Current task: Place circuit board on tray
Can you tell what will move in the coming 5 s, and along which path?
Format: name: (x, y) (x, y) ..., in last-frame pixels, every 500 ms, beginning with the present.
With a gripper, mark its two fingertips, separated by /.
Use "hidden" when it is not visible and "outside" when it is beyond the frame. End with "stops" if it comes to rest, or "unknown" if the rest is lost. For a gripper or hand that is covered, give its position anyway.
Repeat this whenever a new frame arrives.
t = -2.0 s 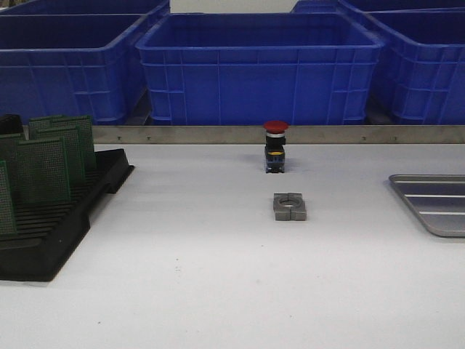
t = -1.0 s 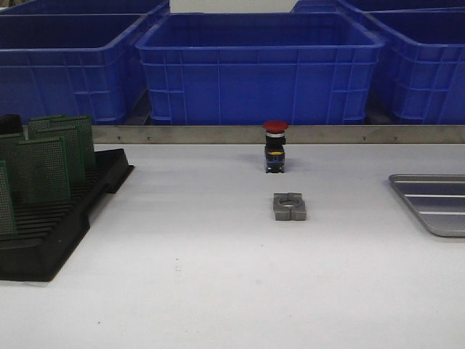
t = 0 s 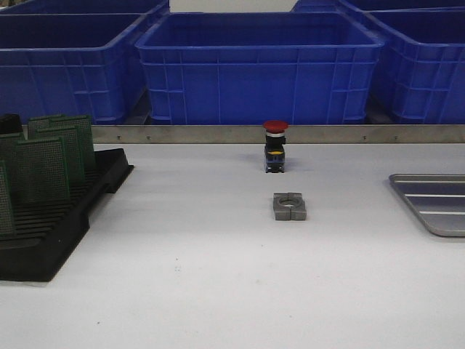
green circuit board: (3, 198) (3, 198) (1, 207) (4, 172) (126, 116) (188, 119) (238, 121) (238, 121) (238, 121) (243, 120) (256, 115)
robot's left gripper: outside outside outside outside (136, 116)/(136, 116) (248, 116)/(248, 116) stops
robot's right gripper: outside outside outside outside outside outside outside outside (340, 69)/(363, 59) (249, 136)/(265, 126) (242, 146)/(242, 146)

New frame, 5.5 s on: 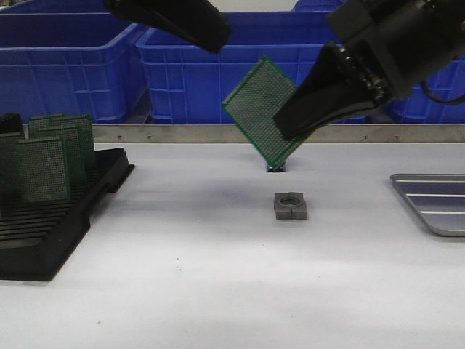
green circuit board: (270, 111) (400, 138) (448, 184) (445, 207) stops
green circuit board: (43, 171) (43, 171) (43, 171) (43, 171) (43, 171) (43, 171) (40, 170) (54, 154) (131, 98) (192, 90) (253, 81)
robot's left gripper: (229, 48)/(230, 48) (218, 48)/(219, 48) (218, 48)/(219, 48) (180, 49)/(175, 59) (69, 89)/(49, 113) (63, 145)/(44, 166) (58, 167)/(55, 170) (61, 157)/(61, 158) (156, 87)/(156, 88) (259, 65)/(259, 66) (270, 66)/(270, 66)
robot's right gripper: (269, 133)/(269, 133) (431, 124)/(432, 124) (464, 194)/outside (462, 168)/outside outside outside (464, 152)/outside outside (412, 69)/(444, 71) (290, 117)/(303, 97) (261, 119)/(266, 117)

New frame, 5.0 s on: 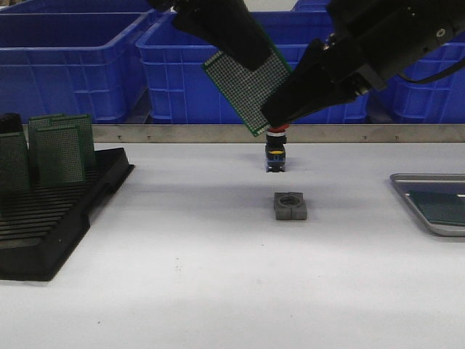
green circuit board: (253, 81) (257, 81) (376, 108) (450, 168) (448, 207) stops
robot's left gripper: (270, 66)/(270, 66) (263, 61)/(261, 69) (223, 56)/(221, 67) (223, 56)/(220, 67) (223, 57)/(221, 66) (161, 47)/(161, 47) outside outside outside outside outside
robot's right gripper: (261, 119)/(266, 117) (260, 120)/(260, 120) (375, 138)/(376, 138) outside outside outside (409, 56)/(409, 56) outside outside outside outside

